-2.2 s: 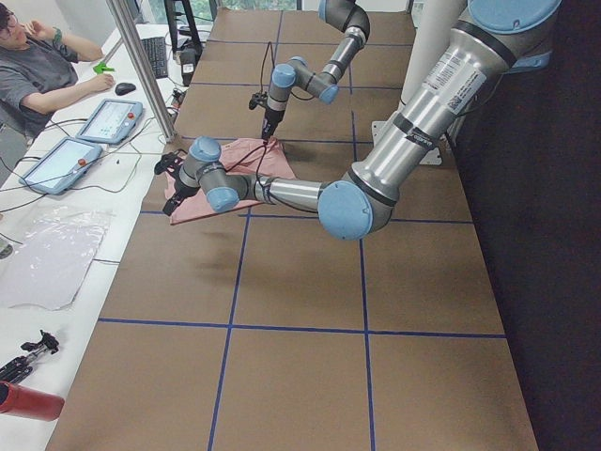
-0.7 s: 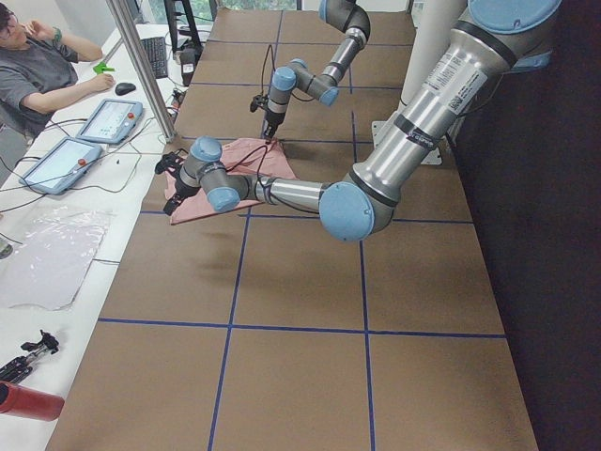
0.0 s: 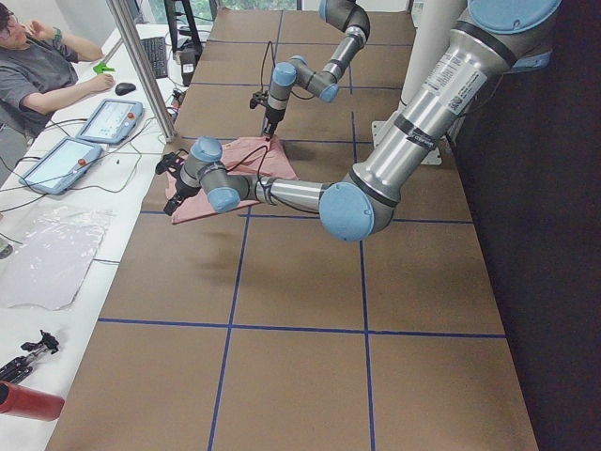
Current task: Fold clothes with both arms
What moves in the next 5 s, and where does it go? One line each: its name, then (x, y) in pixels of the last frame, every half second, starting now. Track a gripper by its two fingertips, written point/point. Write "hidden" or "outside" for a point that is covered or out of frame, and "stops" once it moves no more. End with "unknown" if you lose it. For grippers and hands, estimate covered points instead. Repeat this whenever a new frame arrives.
pink cloth garment: (232, 176) (252, 164) (270, 154) (281, 149) (292, 144) stops
robot's left gripper: (169, 214)/(185, 198) (169, 212)/(185, 197) (172, 207)/(188, 191) (218, 187)/(228, 167) (292, 166)/(295, 146) (337, 167)/(336, 148) (353, 165)/(352, 155) (355, 161)/(354, 152) (355, 162)/(354, 154) (357, 157)/(357, 156) (354, 145)/(354, 145)
robot's right gripper: (269, 140)/(269, 140) (284, 127)/(284, 127) (316, 123)/(316, 123) (330, 121)/(330, 120) (333, 110)/(333, 110) stops

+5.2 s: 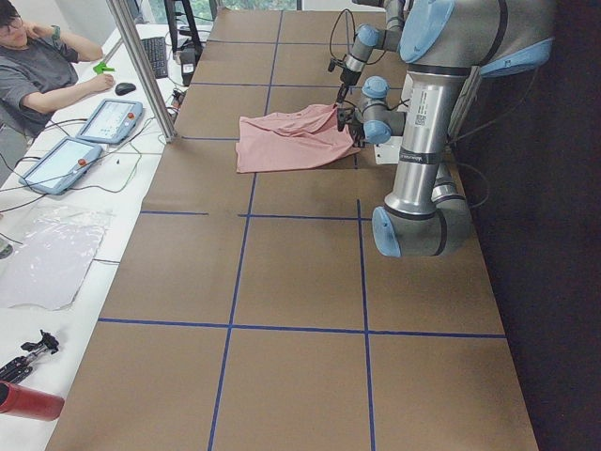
robot's left gripper: (354, 134)/(354, 134) (362, 107)/(362, 107) (333, 123)/(333, 123) (305, 140)/(305, 140) (265, 160)/(266, 158) (222, 177)/(230, 164) (227, 173)/(237, 156) (222, 181)/(236, 164) (200, 222)/(221, 206) (208, 293)/(230, 268) (247, 344)/(261, 310)
robot's right gripper: (337, 102)/(337, 102) (344, 87)/(344, 87) (333, 95)/(333, 95) (310, 104)/(310, 104) (273, 117)/(274, 116) (240, 108)/(244, 97) (237, 95)/(240, 83) (242, 71)/(242, 60) (254, 41)/(251, 30) (277, 20)/(274, 10) (300, 12)/(300, 4)

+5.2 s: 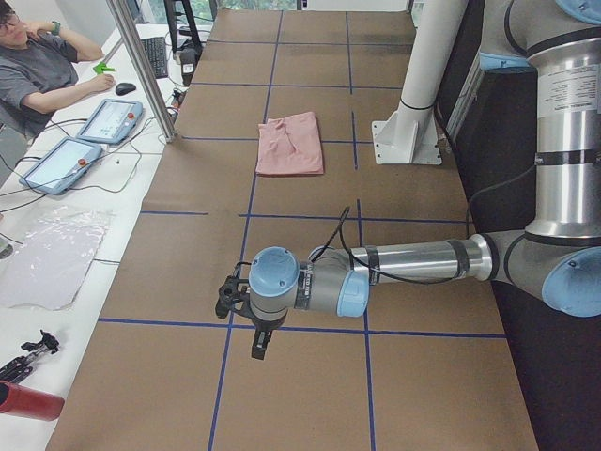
robot's left gripper: (260, 349)/(271, 314) (262, 341)/(272, 306) (263, 339)/(272, 304) (267, 340)/(275, 305) (265, 337)/(274, 302) stops

